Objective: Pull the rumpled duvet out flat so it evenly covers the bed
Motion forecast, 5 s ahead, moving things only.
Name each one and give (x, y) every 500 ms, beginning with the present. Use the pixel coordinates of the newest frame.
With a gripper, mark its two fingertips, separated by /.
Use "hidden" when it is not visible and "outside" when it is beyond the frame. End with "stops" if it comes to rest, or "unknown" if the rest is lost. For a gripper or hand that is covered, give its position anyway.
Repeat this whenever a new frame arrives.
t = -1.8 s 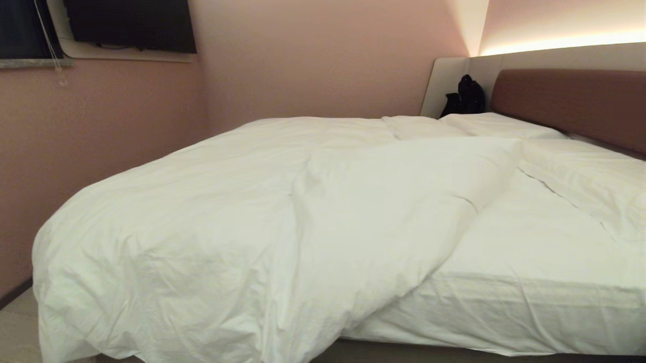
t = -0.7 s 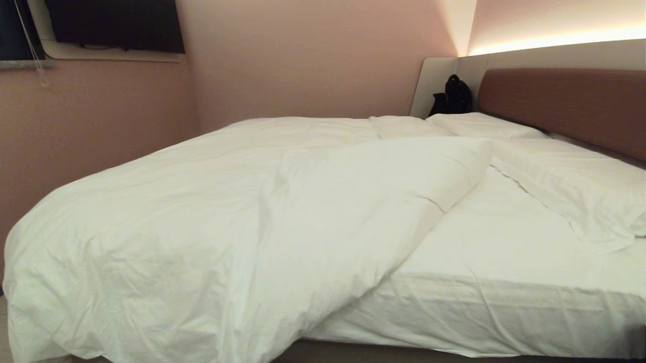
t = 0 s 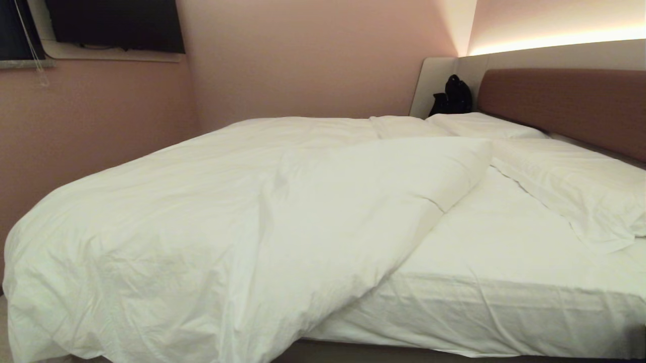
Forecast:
robot's right gripper: outside outside outside outside (514, 144)/(514, 144) (438, 171)/(438, 171) (416, 180)/(416, 180) (401, 193)/(407, 193) (384, 202)/(406, 197) (374, 214)/(399, 199) (372, 245)/(394, 227)

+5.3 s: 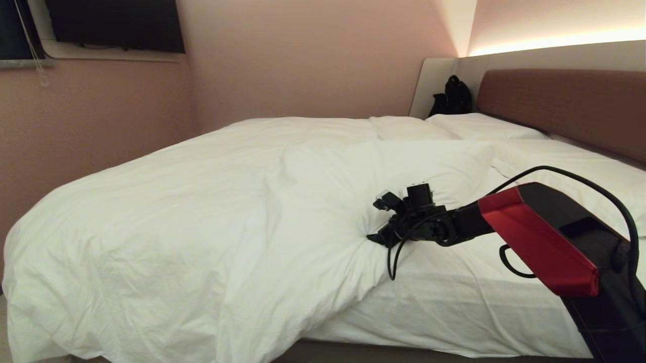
white duvet: (226, 229) (226, 229) (227, 228) (227, 227) (230, 227) (235, 229) (242, 232) stops
robot's right gripper: (372, 250)/(393, 232) (378, 250)/(390, 241) (381, 244)/(393, 236) (391, 224)/(392, 224) (411, 212)/(411, 212) (436, 227)/(436, 227) (466, 261)/(466, 261) (452, 257)/(470, 250) (439, 201)/(471, 187) (399, 181)/(432, 167) (377, 198)/(409, 186)

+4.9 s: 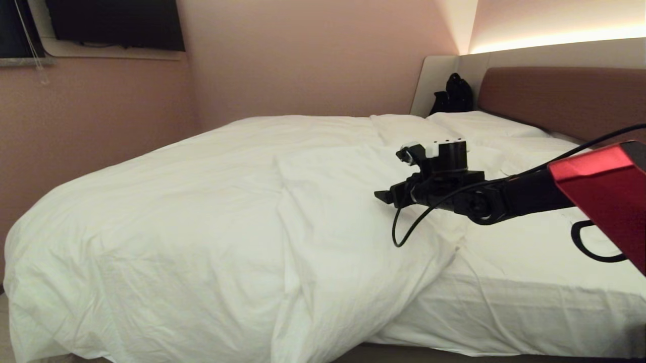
white duvet: (244, 233) (243, 233) (243, 234) (242, 234) (242, 234) (244, 233) (247, 233) (252, 234) (257, 236) (262, 238) (263, 239)
robot's right gripper: (379, 192)/(411, 181) (374, 220)/(404, 209) (373, 239)/(402, 228) (380, 241)/(397, 234) (384, 235)/(397, 230) (394, 226)/(398, 224) (423, 207)/(424, 207) (444, 216)/(445, 215) (458, 247)/(459, 246) (460, 254)/(465, 252) (450, 250)/(477, 242)

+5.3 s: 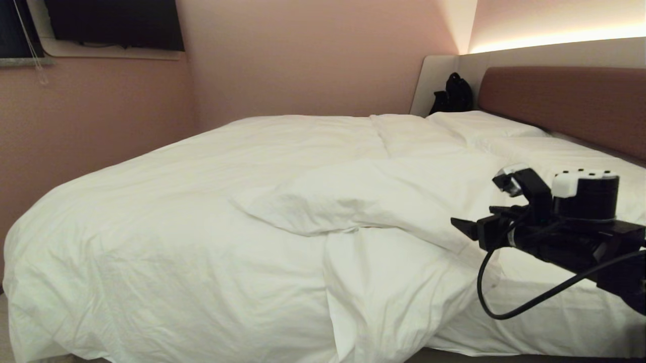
robot's right gripper: (452, 221)/(488, 210) (449, 155)/(466, 151) (416, 153)/(416, 153) (386, 182)/(392, 179) (370, 197)/(394, 183) (365, 204)/(392, 181) (348, 215)/(377, 186) (354, 211)/(383, 185) (361, 220)/(388, 196) (369, 212)/(383, 200) (383, 185)/(384, 185)

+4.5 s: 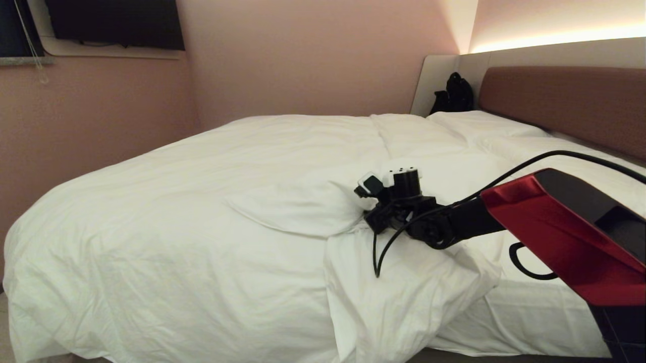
white duvet: (263, 239) (265, 239) (272, 240) (279, 242) (287, 243) (297, 245) (302, 246) (306, 246) stops
robot's right gripper: (370, 210)/(383, 199) (384, 184)/(385, 184) (410, 165)/(410, 164) (463, 173)/(464, 172) (517, 228)/(518, 227) (556, 278)/(557, 277) (558, 315)/(571, 308) (557, 330)/(598, 308) (613, 275)/outside (554, 235)/(613, 223) (519, 203)/(541, 205)

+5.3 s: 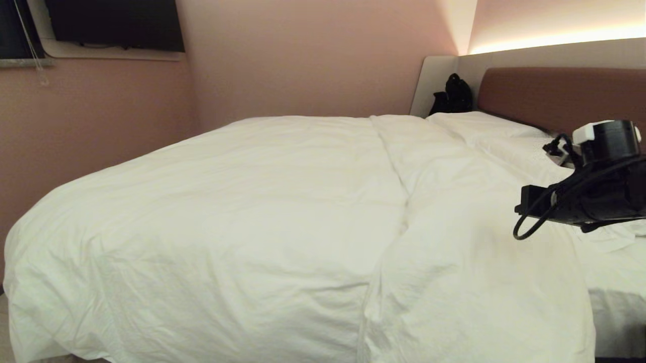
robot's right gripper: (517, 211)/(517, 211) (506, 234)/(507, 234) (563, 259)/(563, 260) (589, 288)/(604, 292) (571, 280)/(601, 280) (538, 273)/(570, 269) (523, 262)/(562, 268) (507, 270)/(548, 279) (490, 278)/(529, 287) (487, 287)/(525, 294) (501, 287)/(522, 291)

